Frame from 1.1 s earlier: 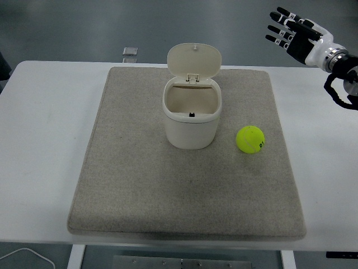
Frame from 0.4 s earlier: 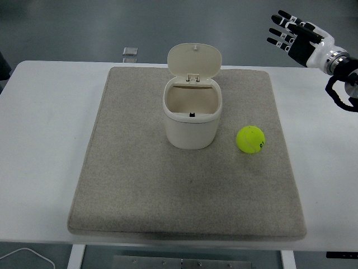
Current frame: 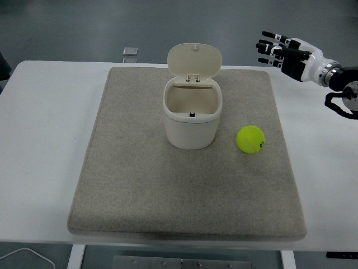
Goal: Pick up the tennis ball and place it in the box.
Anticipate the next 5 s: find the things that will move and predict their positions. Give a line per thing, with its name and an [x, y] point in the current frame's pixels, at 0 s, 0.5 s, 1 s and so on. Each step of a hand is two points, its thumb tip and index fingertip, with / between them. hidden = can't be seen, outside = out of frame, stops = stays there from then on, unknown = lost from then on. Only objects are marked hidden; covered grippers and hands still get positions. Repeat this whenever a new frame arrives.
yellow tennis ball: [250, 140] [250, 140] [250, 140] [250, 140] [250, 140] [250, 140] [250, 140] [250, 140] [250, 139] [256, 130] [270, 107]
black and white robot hand: [257, 45]/[263, 33] [260, 68]/[263, 46] [265, 60]/[268, 35] [286, 66]/[283, 34] [279, 107]/[265, 69] [269, 140]/[250, 103] [259, 152]/[237, 116] [258, 153]/[238, 122] [257, 154]/[238, 128] [262, 144]/[243, 119] [277, 122]/[255, 95]

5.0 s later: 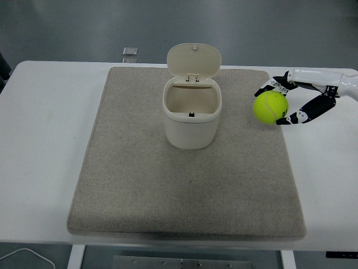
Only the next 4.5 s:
yellow tennis ball: [270, 107] [243, 95] [219, 89] [207, 86] [204, 86] [202, 92] [199, 104] [194, 112] stops
black and white robot hand: [277, 122]/[255, 95] [250, 111]/[227, 82] [225, 105]/[204, 76] [212, 101]/[193, 73] [208, 101]/[190, 73] [209, 101]/[189, 71] [216, 104]/[194, 72] [238, 99]/[217, 68] [259, 78]/[248, 52] [266, 60]/[266, 42]

